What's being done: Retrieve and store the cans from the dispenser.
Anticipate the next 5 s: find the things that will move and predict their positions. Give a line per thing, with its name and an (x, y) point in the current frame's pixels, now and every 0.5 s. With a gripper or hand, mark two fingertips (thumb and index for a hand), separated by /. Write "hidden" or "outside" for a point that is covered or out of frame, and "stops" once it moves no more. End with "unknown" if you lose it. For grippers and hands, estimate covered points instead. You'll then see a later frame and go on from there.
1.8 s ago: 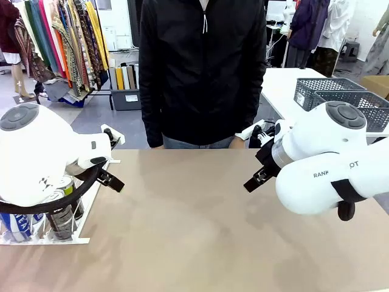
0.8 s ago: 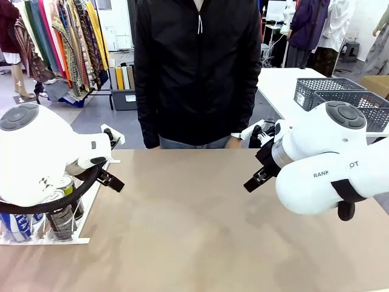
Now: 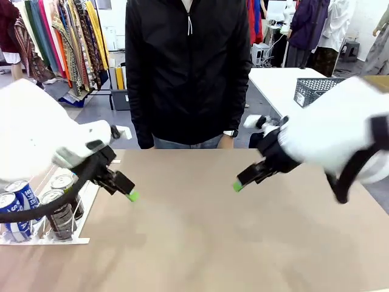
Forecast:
gray perforated plastic basket: (351, 111) (351, 111) (351, 111) (351, 111) (352, 113) (349, 123) (330, 162) (331, 179) (332, 186) stops
hand on the left: (156, 159)/(152, 167) (176, 157)/(173, 165) (256, 133)/(254, 141) (320, 113)/(322, 121) (337, 110)/(343, 117) (323, 112)/(329, 122) (284, 124)/(285, 144) (285, 138)/(284, 159) (277, 139)/(275, 159) (254, 136)/(251, 153) (191, 149)/(188, 160)
hand on the right: (218, 149)/(222, 159) (226, 146)/(230, 153) (273, 122)/(280, 120) (309, 103)/(318, 99) (316, 97)/(324, 95) (315, 101)/(321, 99) (322, 127)/(332, 122) (329, 143)/(339, 138) (327, 141)/(335, 142) (310, 132)/(316, 141) (254, 143)/(259, 152)
robot's left gripper: (134, 198)/(115, 190) (31, 116)/(47, 137) outside outside outside (14, 150)/outside (44, 199)/(20, 200) (55, 195)/(29, 197) (70, 198)/(42, 198) (68, 204)/(39, 204) (71, 206)/(42, 203)
robot's right gripper: (257, 181)/(236, 186) (345, 127)/(351, 102) outside outside stops

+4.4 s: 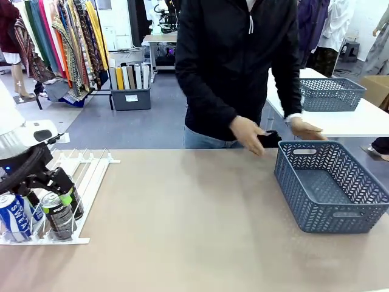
black and lime Pepsi can: (58, 215) (58, 215) (58, 215) (58, 215) (53, 208) (34, 172) (17, 131) (14, 118) (51, 125) (144, 139) (188, 179)
black and lime Pepsi can: (68, 197) (68, 197) (68, 197) (68, 197) (68, 197) (64, 205) (59, 214) stops
hand on the left: (266, 133)/(264, 151) (204, 146)/(201, 159) (165, 154)/(162, 163) (162, 155)/(158, 164) (168, 156)/(164, 165) (180, 157)/(176, 165) (191, 157)/(188, 165) (194, 157)/(191, 165) (189, 158)/(185, 166) (184, 158)/(181, 166) (181, 158)/(177, 166)
hand on the right: (322, 130)/(327, 139) (265, 141)/(270, 150) (232, 148)/(236, 157) (233, 149)/(237, 158) (235, 148)/(240, 157) (243, 149)/(246, 158) (254, 151)/(258, 160) (260, 153)/(264, 162) (253, 153)/(257, 162) (248, 153)/(252, 162) (247, 153)/(251, 162)
robot's left gripper: (68, 204)/(39, 203) (71, 205)/(42, 203) (72, 207)/(42, 205) (68, 210)/(48, 208) (66, 208)/(46, 206) (43, 176)/(20, 175) (10, 108)/outside (12, 105)/outside (35, 111)/(11, 111) (160, 131)/(141, 125) (199, 178)/(182, 168)

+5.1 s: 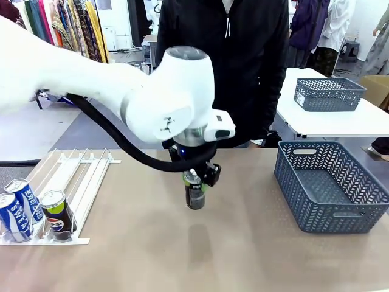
black and lime Pepsi can: (194, 189) (194, 197) (194, 201) (194, 201) (194, 201) (194, 201) (220, 189) (280, 171) (324, 169) stops
hand on the left: (181, 158)/(177, 166) (180, 158)/(176, 166) (183, 153)/(180, 162) (188, 147)/(186, 155) (194, 140)/(193, 148) (200, 154)/(203, 162) (218, 170)/(230, 171) (270, 158)/(291, 152) (320, 155)/(341, 157) (279, 137)/(284, 143) (204, 140)/(201, 149)
hand on the right: (247, 153)/(250, 162) (247, 153)/(251, 162) (247, 153)/(250, 162) (246, 153)/(249, 162) (245, 153)/(248, 162) (244, 153)/(248, 162) (247, 151)/(251, 160) (255, 151)/(259, 160) (263, 151)/(266, 160) (259, 150)/(263, 159) (240, 149)/(244, 159)
robot's left gripper: (203, 185)/(186, 175) (206, 205)/(192, 193) (206, 203)/(187, 187) (199, 155)/(173, 143) (77, 104)/(63, 116) outside outside outside outside (38, 181)/(9, 185) (64, 190)/(34, 191)

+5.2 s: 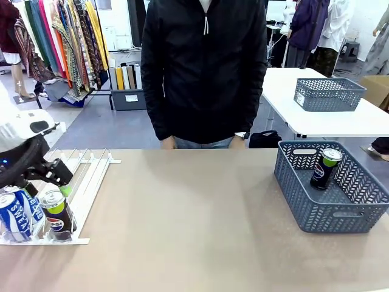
black and lime Pepsi can: (58, 215) (58, 215) (58, 215) (58, 215) (56, 213) (40, 187) (20, 150) (19, 147) (92, 151) (168, 181) (207, 203)
hand on the left: (176, 150)/(173, 159) (162, 156)/(158, 164) (162, 158)/(159, 167) (167, 158)/(163, 167) (179, 159)/(176, 167) (186, 158)/(182, 167) stops
hand on the right: (230, 149)/(233, 159) (230, 149)/(233, 159) (232, 149)/(235, 159) (235, 148)/(239, 158) (246, 149)/(250, 159) (251, 150)/(255, 159) stops
robot's left gripper: (68, 195)/(37, 195) (72, 204)/(41, 204) (74, 207)/(44, 205) (68, 211)/(47, 209) (68, 211)/(47, 209) (50, 190)/(28, 189) (24, 138)/outside (23, 138)/outside (88, 145)/(66, 144) (205, 182)/(187, 172) (219, 210)/(204, 196)

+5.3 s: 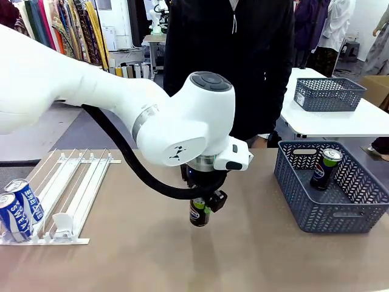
black and lime Pepsi can: (199, 204) (198, 209) (199, 207) (199, 207) (199, 207) (207, 204) (251, 190) (305, 183) (322, 183) stops
hand on the left: (188, 158)/(184, 166) (188, 158)/(184, 166) (188, 158)/(184, 166) (193, 153)/(189, 161) (200, 160)/(200, 167) (212, 172)/(220, 177) (247, 173)/(263, 173) (300, 170)/(321, 172) (295, 157)/(305, 162) (218, 145)/(214, 153) (168, 153)/(165, 162)
hand on the right: (252, 150)/(255, 159) (251, 150)/(254, 159) (250, 150)/(253, 159) (250, 150)/(253, 159) (251, 149)/(255, 158) (253, 148)/(257, 157) (254, 148)/(258, 157) (254, 149)/(257, 158) (254, 149)/(258, 158) (246, 149)/(250, 158) (231, 149)/(235, 158)
robot's left gripper: (209, 210)/(196, 195) (208, 216)/(195, 201) (211, 213)/(194, 195) (214, 176)/(189, 157) (153, 132)/(124, 128) (19, 115)/(10, 132) outside outside outside outside outside

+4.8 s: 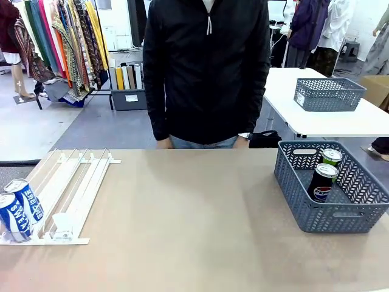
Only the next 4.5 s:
gray perforated plastic basket: (331, 186) (331, 186) (331, 186) (331, 186) (331, 186) (334, 183) (351, 143) (354, 128) (353, 120) (352, 113)
black and lime Pepsi can: (326, 169) (326, 169) (326, 169) (326, 169) (326, 169) (325, 166) (340, 132) (343, 119) (342, 114) (341, 109)
black and lime Pepsi can: (322, 183) (322, 183) (322, 183) (322, 183) (322, 183) (323, 181) (353, 141) (359, 126) (358, 119) (358, 113)
blue Pocari Sweat can: (26, 201) (26, 201) (26, 201) (26, 201) (26, 201) (26, 201) (26, 201) (23, 206) (19, 212) (15, 217)
hand on the left: (173, 151)/(169, 161) (164, 156)/(160, 165) (174, 157)/(170, 166) (227, 149)/(224, 164) (280, 141)/(278, 162) (283, 143)/(286, 165) (314, 124)/(327, 137) (316, 119)/(327, 129) (309, 118)/(315, 128) (302, 118)/(303, 127)
hand on the right: (233, 149)/(237, 159) (230, 149)/(234, 158) (241, 148)/(245, 156) (280, 140)/(288, 145) (318, 133)/(331, 133) (327, 142)/(341, 141) (325, 115)/(339, 111) (317, 109)/(328, 103) (308, 110)/(316, 104) (299, 112)/(304, 105)
robot's left gripper: outside (3, 190)/outside (18, 202)/outside (24, 211)/outside (28, 209)/(1, 207) (26, 211)/(3, 210) (22, 213)/(5, 211) (19, 210)/(2, 208) outside outside

